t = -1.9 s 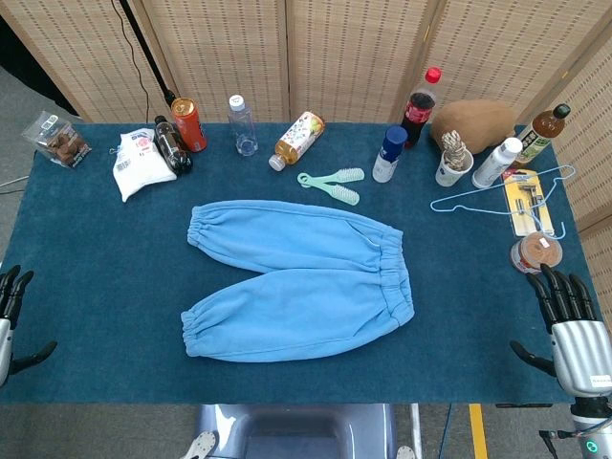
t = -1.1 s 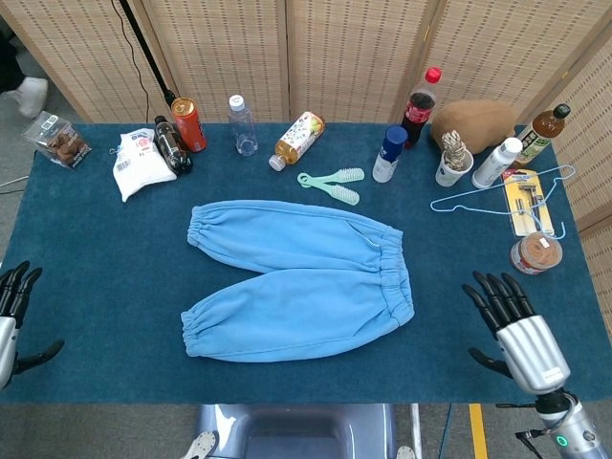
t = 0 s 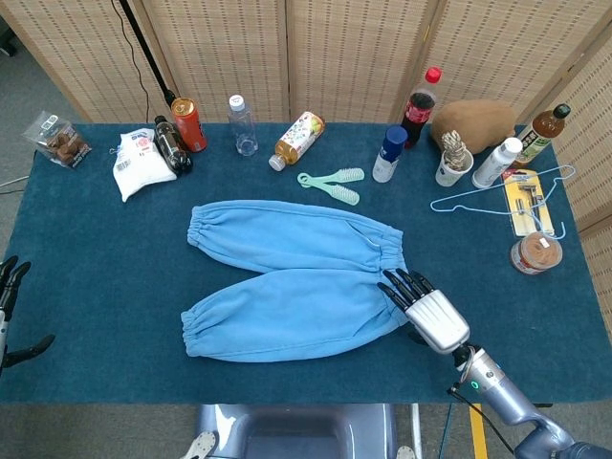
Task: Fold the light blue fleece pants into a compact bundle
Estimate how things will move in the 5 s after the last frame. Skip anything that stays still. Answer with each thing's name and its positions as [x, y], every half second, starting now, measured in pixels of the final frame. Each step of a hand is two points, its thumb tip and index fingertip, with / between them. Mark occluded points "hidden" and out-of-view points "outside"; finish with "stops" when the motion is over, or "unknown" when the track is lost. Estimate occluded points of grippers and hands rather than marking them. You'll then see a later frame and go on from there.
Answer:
light blue fleece pants: [302, 281] [302, 281] [302, 281] [301, 280] [302, 278] [302, 277] [302, 277] [302, 276] [302, 271] [301, 260] [299, 246]
left robot hand: [54, 336]/[30, 263] [49, 336]/[23, 263] [50, 336]/[26, 263] [57, 337]/[37, 264] [130, 356]/[141, 296] [185, 368]/[214, 314] [208, 366]/[236, 315] [215, 351]/[229, 327] [214, 337]/[218, 329] [208, 311]/[211, 303] [202, 271]/[204, 261]
right robot hand: [409, 334]/[378, 284] [399, 326]/[375, 292] [384, 316]/[370, 304] [382, 313]/[371, 304] [388, 310]/[376, 299] [391, 309]/[380, 297] [392, 309]/[380, 298] [392, 309]/[380, 297] [394, 308]/[383, 295] [396, 292]/[387, 279] [395, 258]/[388, 244]

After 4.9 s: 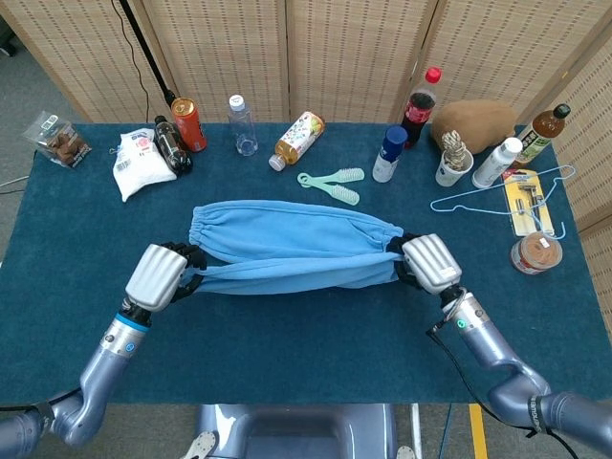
light blue fleece pants: [298, 248] [302, 241] [305, 237] [305, 236] [303, 238] [303, 238] [303, 238] [303, 238] [300, 238] [299, 238] [327, 236]
left robot hand: [201, 277]/[203, 268] [204, 254]/[206, 244] [208, 232]/[210, 223] [209, 217]/[212, 191] [190, 231]/[192, 172] [148, 268]/[143, 199] [109, 288]/[96, 217] [96, 290]/[78, 218] [95, 289]/[77, 217] [96, 290]/[77, 219] [100, 293]/[83, 222]
right robot hand: [396, 264]/[388, 251] [393, 240]/[387, 226] [392, 221]/[387, 206] [391, 218]/[389, 182] [406, 234]/[404, 167] [420, 259]/[408, 194] [409, 277]/[387, 219] [396, 271]/[374, 218] [390, 258]/[374, 220] [389, 246]/[378, 230] [427, 239]/[416, 221]

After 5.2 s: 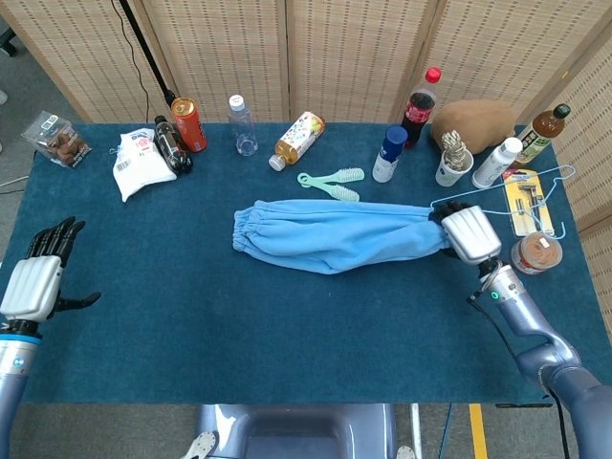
light blue fleece pants: [338, 235] [320, 237] [308, 234] [299, 230] [297, 229] stops
left robot hand: [100, 294]/[84, 223] [99, 295]/[84, 223] [97, 295]/[81, 224] [98, 295]/[84, 224] [104, 295]/[91, 225] [130, 293]/[130, 223] [185, 277]/[216, 222] [241, 258]/[285, 208] [263, 254]/[305, 212] [250, 259]/[288, 212] [247, 257]/[281, 211]
right robot hand: [441, 236]/[430, 218] [395, 231]/[383, 212] [332, 228]/[322, 212] [297, 227]/[284, 203] [296, 244]/[268, 184] [362, 247]/[346, 178] [456, 303]/[462, 230] [487, 330]/[503, 256] [494, 335]/[515, 260] stops

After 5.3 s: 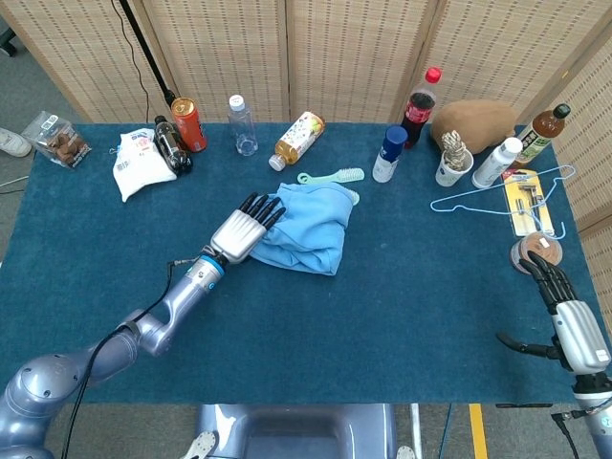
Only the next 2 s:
light blue fleece pants: [295, 228] [295, 228] [297, 229] [245, 213] [170, 214]
left robot hand: [251, 251]/[285, 209] [260, 245]/[287, 210] [266, 237]/[286, 214] [212, 220]/[231, 194] [134, 230]/[148, 199]
right robot hand: [496, 335]/[519, 260] [499, 335]/[524, 260] [501, 335]/[527, 259] [496, 338]/[519, 262] [487, 342]/[507, 267]

